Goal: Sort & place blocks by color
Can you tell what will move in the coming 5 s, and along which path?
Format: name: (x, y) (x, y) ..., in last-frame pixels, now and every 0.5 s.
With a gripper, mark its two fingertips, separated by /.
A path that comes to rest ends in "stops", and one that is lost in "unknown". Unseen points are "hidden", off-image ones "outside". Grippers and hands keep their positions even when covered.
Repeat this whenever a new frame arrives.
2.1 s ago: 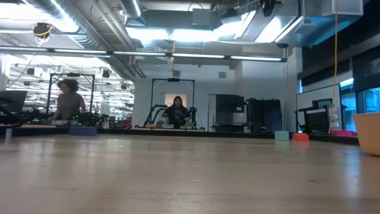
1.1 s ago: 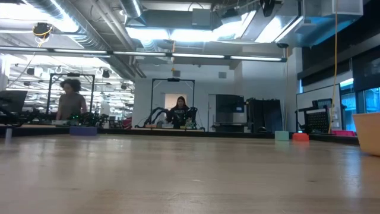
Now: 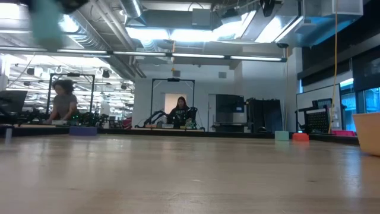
teal block: (47, 25) (130, 3) (180, 1) hidden hidden hidden hidden hidden hidden hidden hidden
robot's left gripper: (50, 23)/(29, 12) (143, 12)/(141, 8) outside outside outside outside outside outside outside outside outside

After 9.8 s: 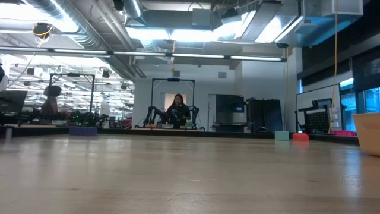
robot's right gripper: outside outside outside outside outside outside/(238, 3) outside outside outside outside (233, 12)/(236, 18)

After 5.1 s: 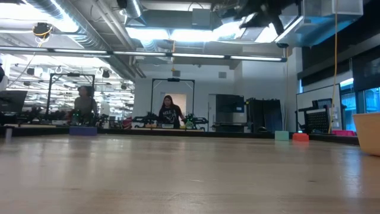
mint green block: (281, 136) (281, 136) (281, 136) (281, 136) (281, 136) (277, 136) (278, 136) (267, 82) (254, 48) (228, 14) hidden
robot's right gripper: (235, 22)/(240, 30) (252, 71)/(270, 72) (267, 110)/(287, 110) (269, 131)/(289, 131) (271, 140)/(289, 139) (274, 140)/(283, 140) (275, 138)/(282, 138) (257, 82)/(263, 84) (255, 56)/(262, 58) outside/(233, 0) outside

